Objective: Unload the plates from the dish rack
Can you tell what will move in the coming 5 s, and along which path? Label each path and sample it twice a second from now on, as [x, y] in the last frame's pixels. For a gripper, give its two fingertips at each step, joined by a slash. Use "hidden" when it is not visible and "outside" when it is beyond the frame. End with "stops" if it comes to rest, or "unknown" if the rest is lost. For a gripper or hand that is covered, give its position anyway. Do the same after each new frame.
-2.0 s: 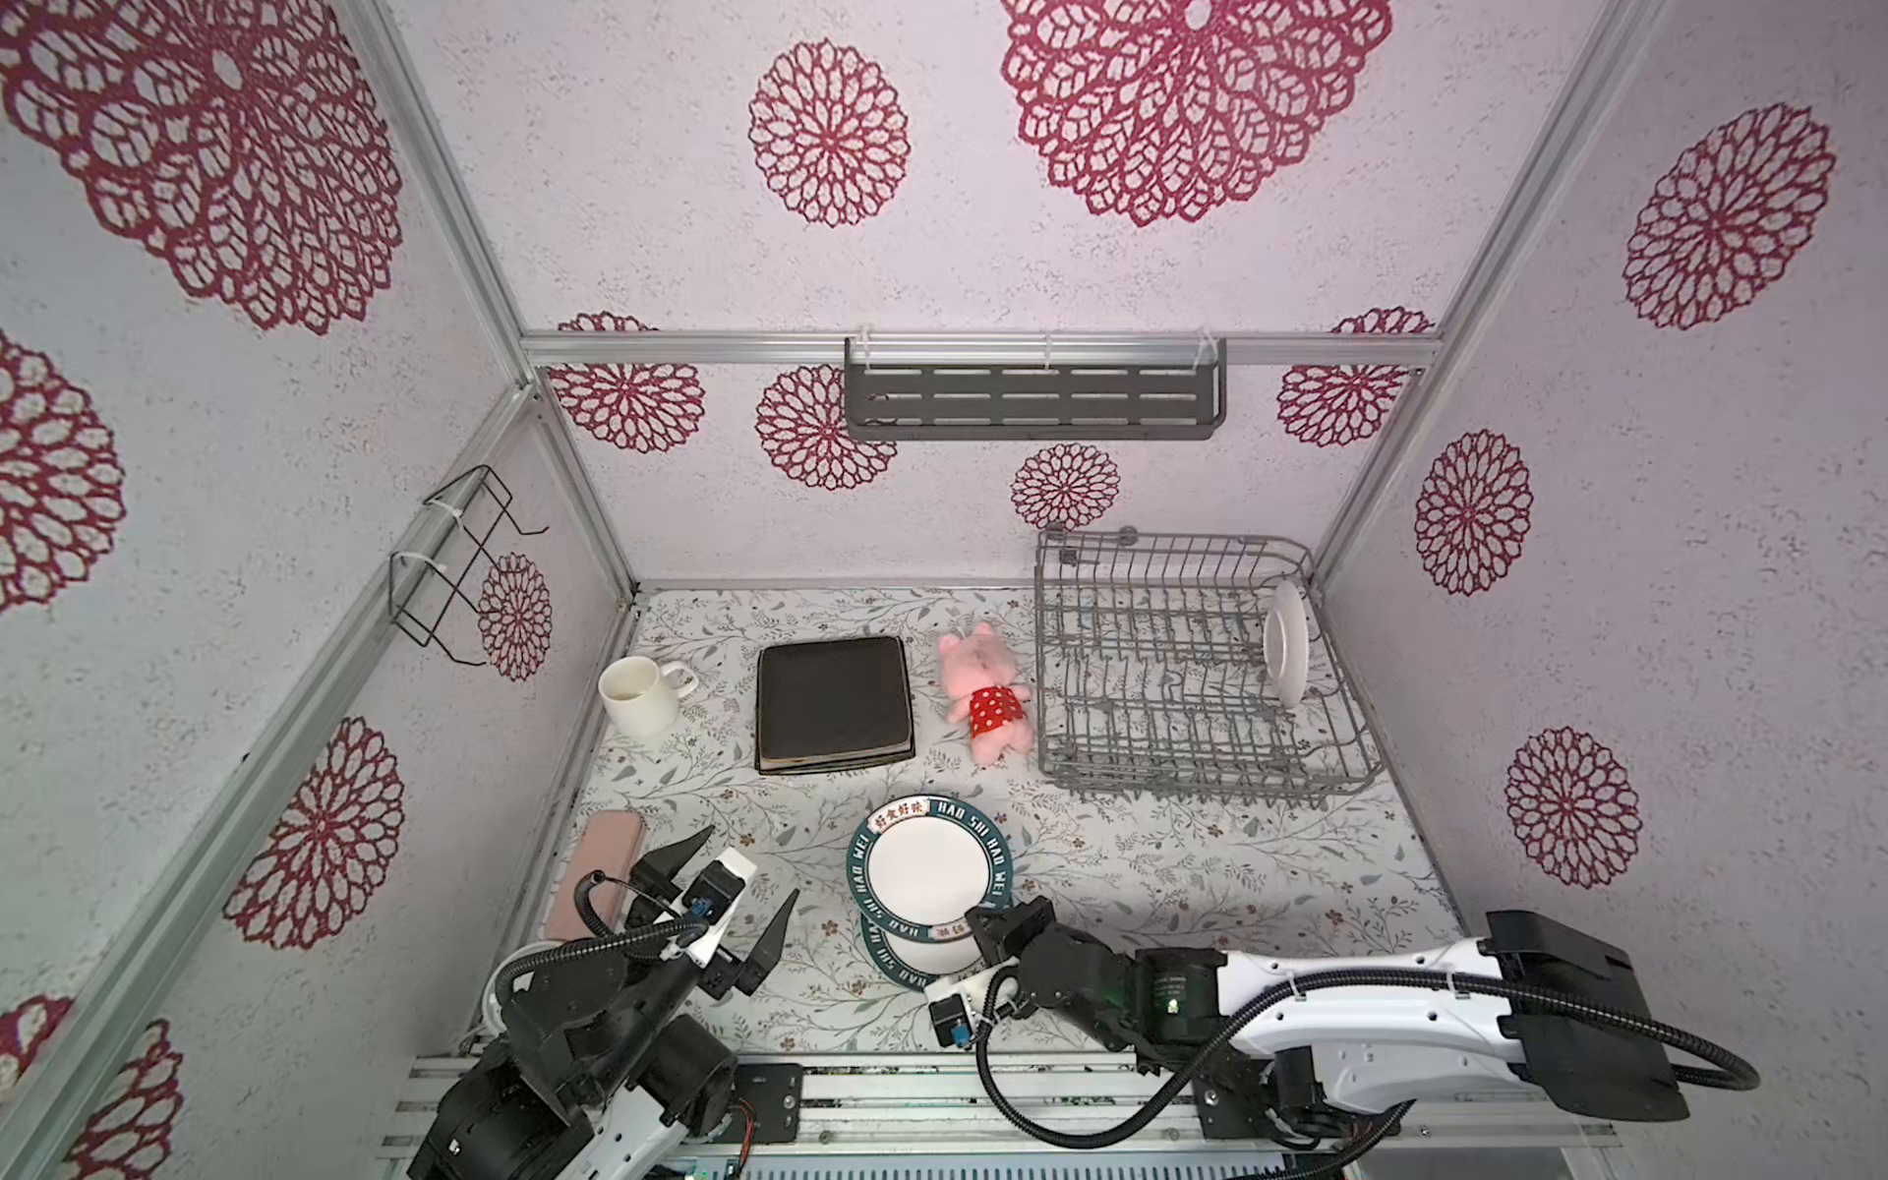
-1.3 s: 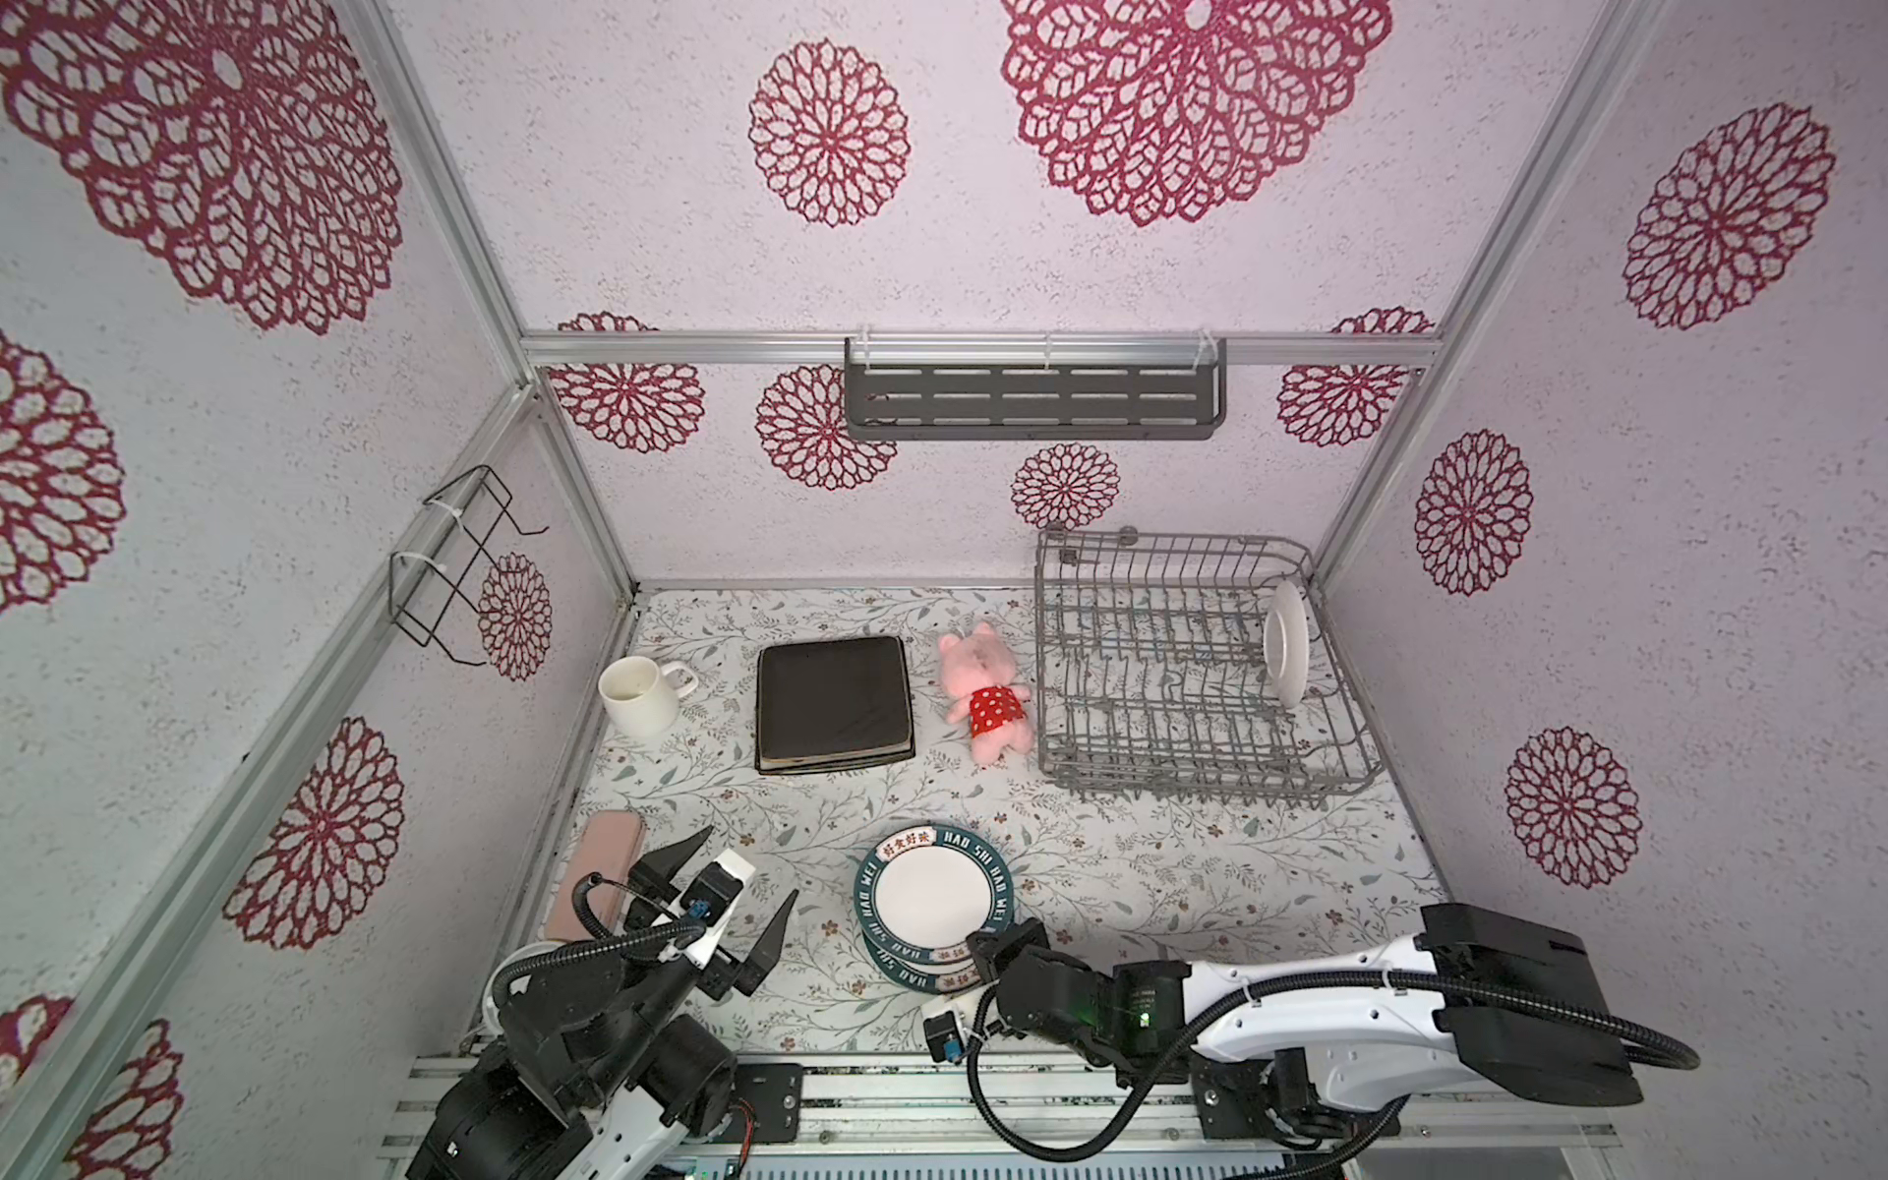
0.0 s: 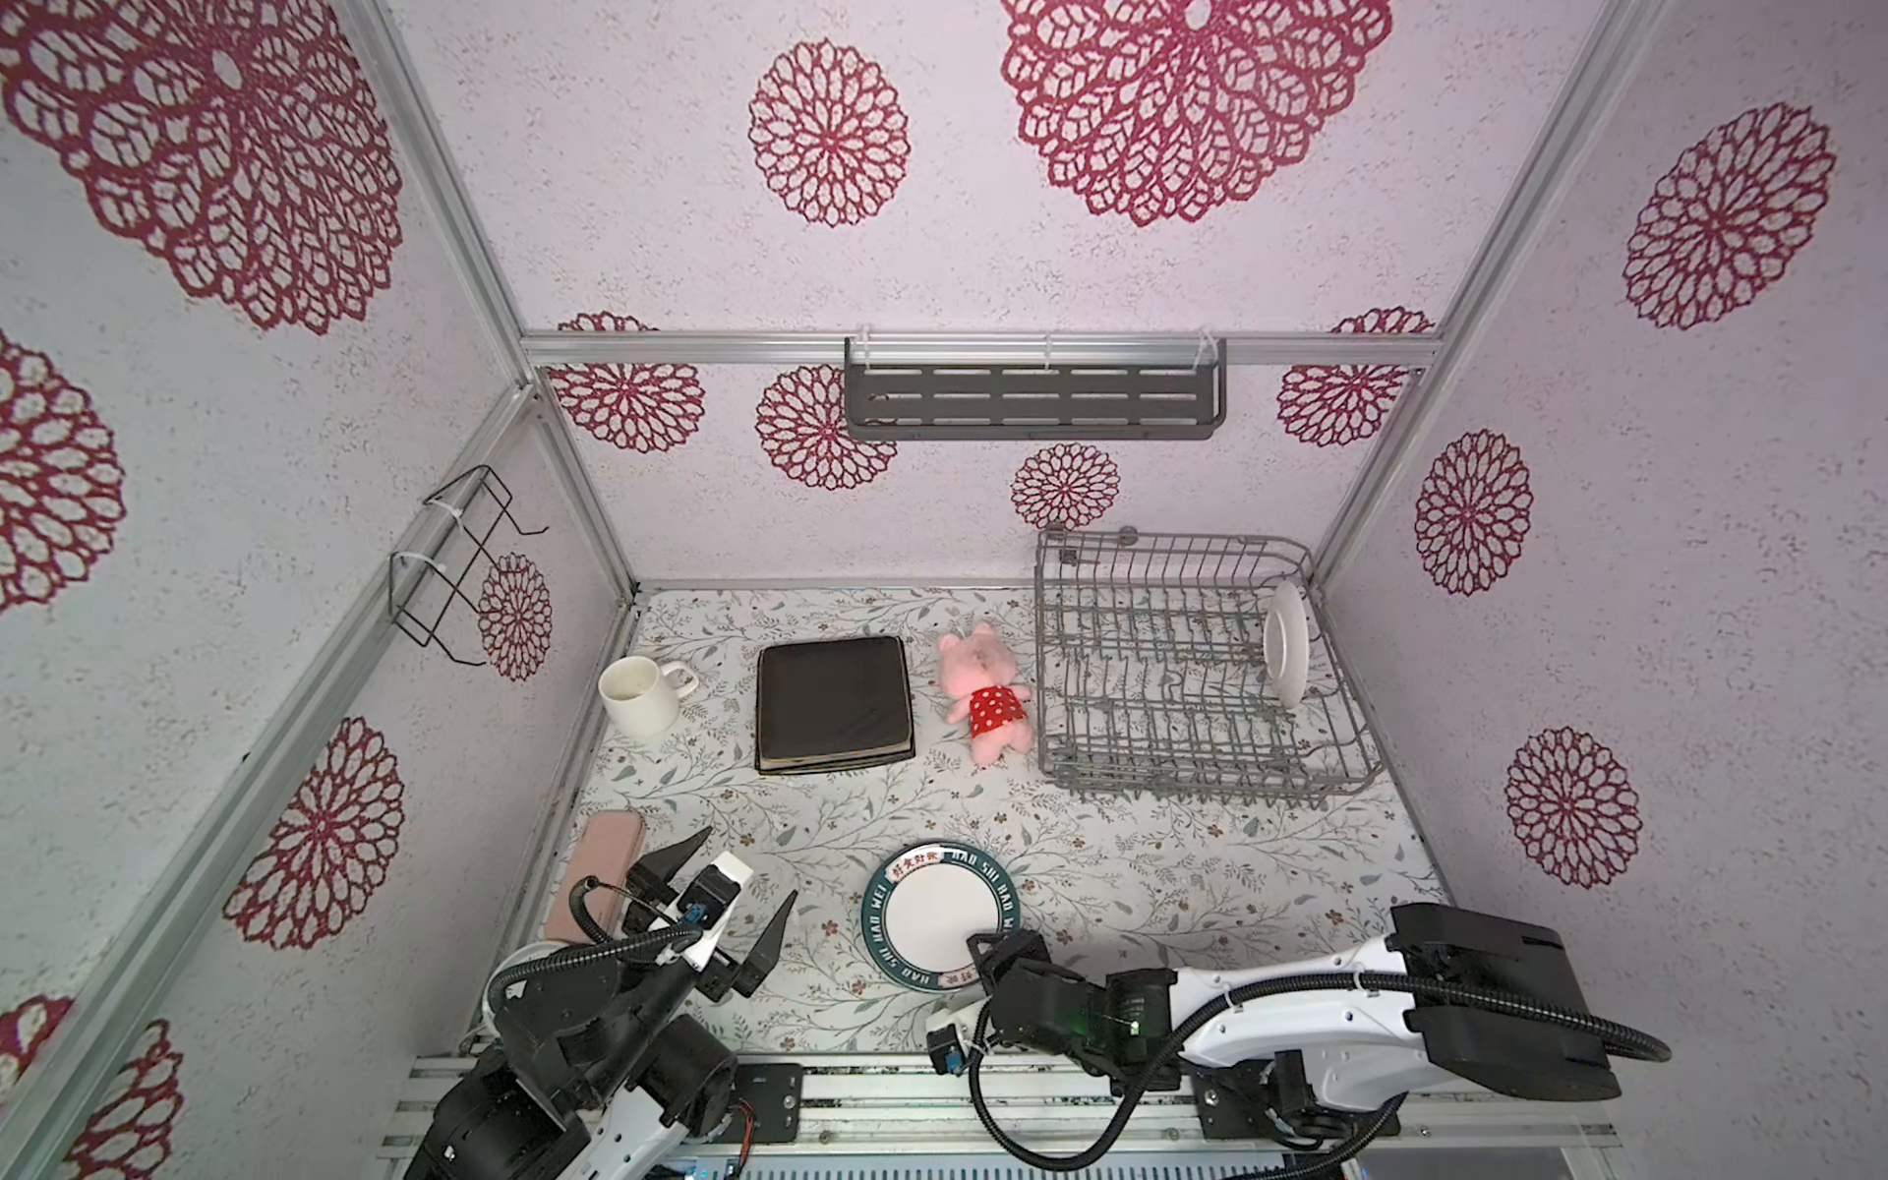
white plate with green rim: [1286, 643] [1286, 643] [1286, 643] [1286, 643] [1286, 643] [1286, 643] [1286, 643] [1286, 643] [1286, 643] [1239, 621] [1128, 603]
robot's right gripper: [985, 972]/[973, 941] [979, 983]/[963, 940] [991, 991]/[971, 936] [1147, 688]/[1215, 651] [1247, 634]/[1299, 631] [1273, 629]/[1318, 630] [1282, 639]/[1316, 641] [1283, 650]/[1300, 651] [1292, 647]/[1297, 647] [1295, 621]/[1299, 621] [1110, 643]/[1114, 639]

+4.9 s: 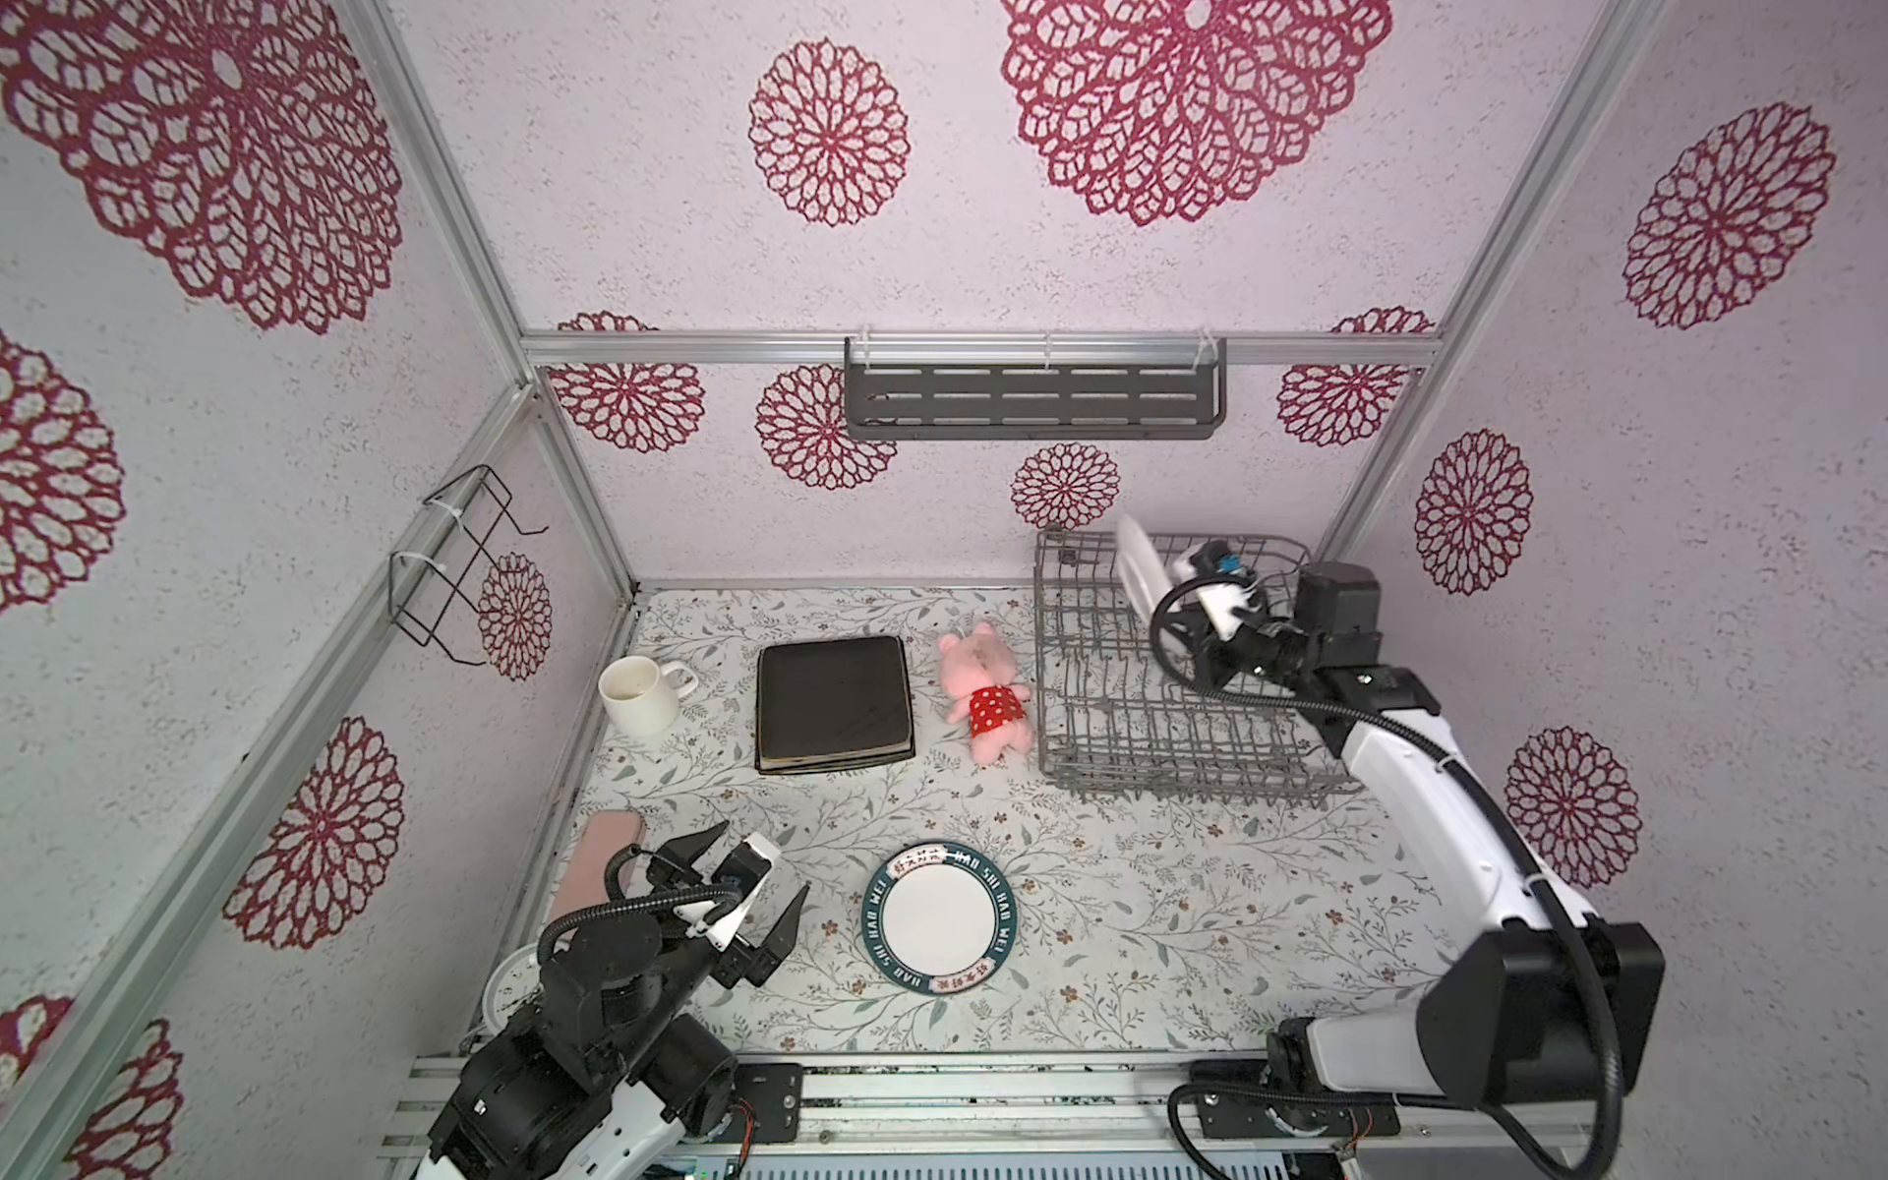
white plate with green rim: [1145, 581] [1063, 690] [981, 799] [932, 869] [932, 882] [932, 894] [935, 902] stops
robot's right gripper: [1161, 619]/[1165, 616] [989, 790]/[990, 784] [973, 894]/[971, 890] [975, 919]/[973, 914] [969, 937]/[967, 932] [970, 939]/[967, 930] [974, 953]/[969, 939] [978, 964]/[971, 944] [975, 974]/[961, 934] [975, 977]/[957, 927] [978, 989]/[949, 913]

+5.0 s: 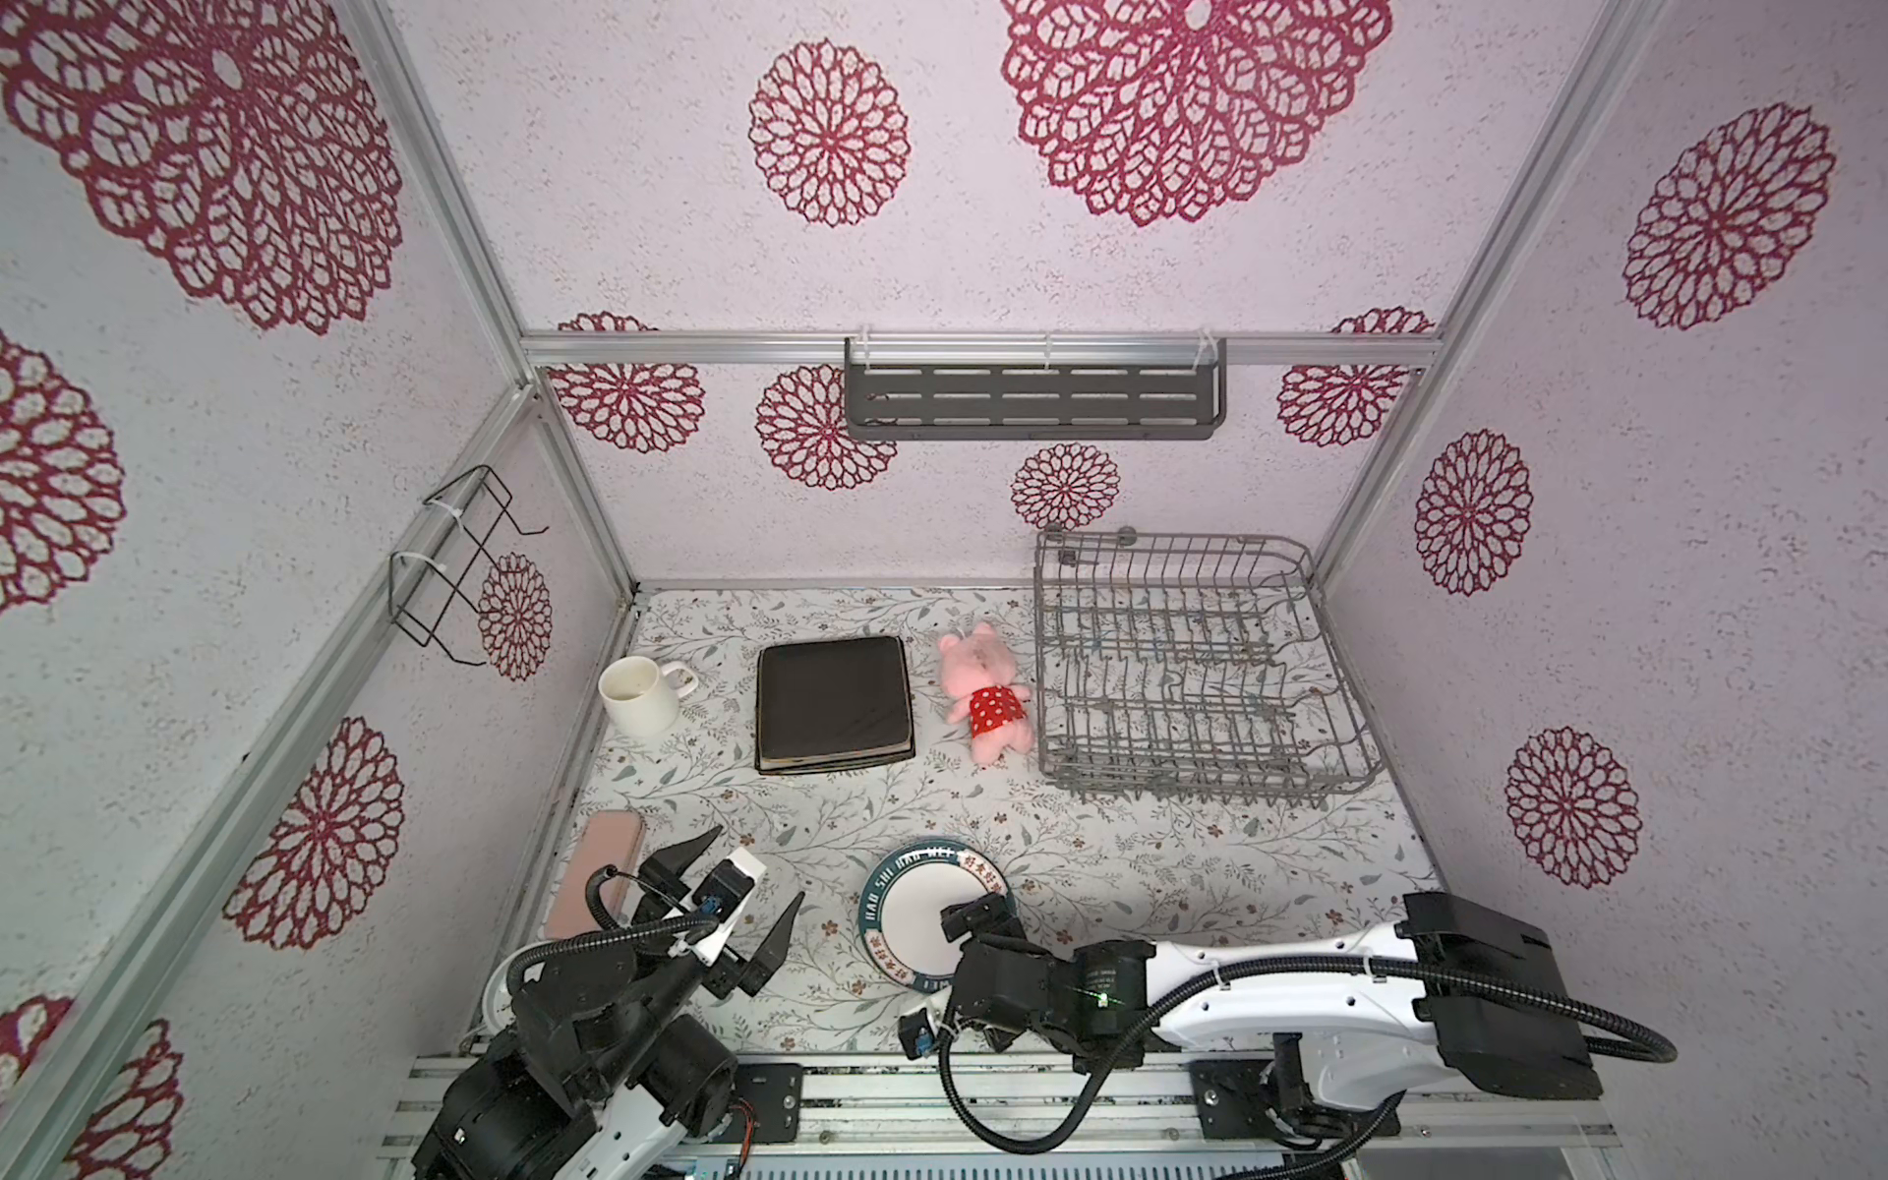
robot's left gripper: [726, 830]/[801, 893] [725, 830]/[801, 893] [722, 828]/[798, 890] [720, 809]/[799, 863] [778, 714]/[860, 752] [674, 647]/[758, 641] [611, 717]/[686, 693] [633, 764]/[704, 739] [632, 741]/[704, 717] stops
robot's right gripper: [978, 989]/[949, 913] [962, 952]/[944, 863] [1087, 720]/[1172, 650] [1251, 674]/[1369, 661] [1234, 677]/[1339, 679] [1211, 602]/[1287, 605] [1230, 670]/[1302, 681] [1235, 745]/[1307, 759] [1234, 737]/[1308, 748] [1210, 731]/[1285, 736] [1211, 731]/[1287, 736]

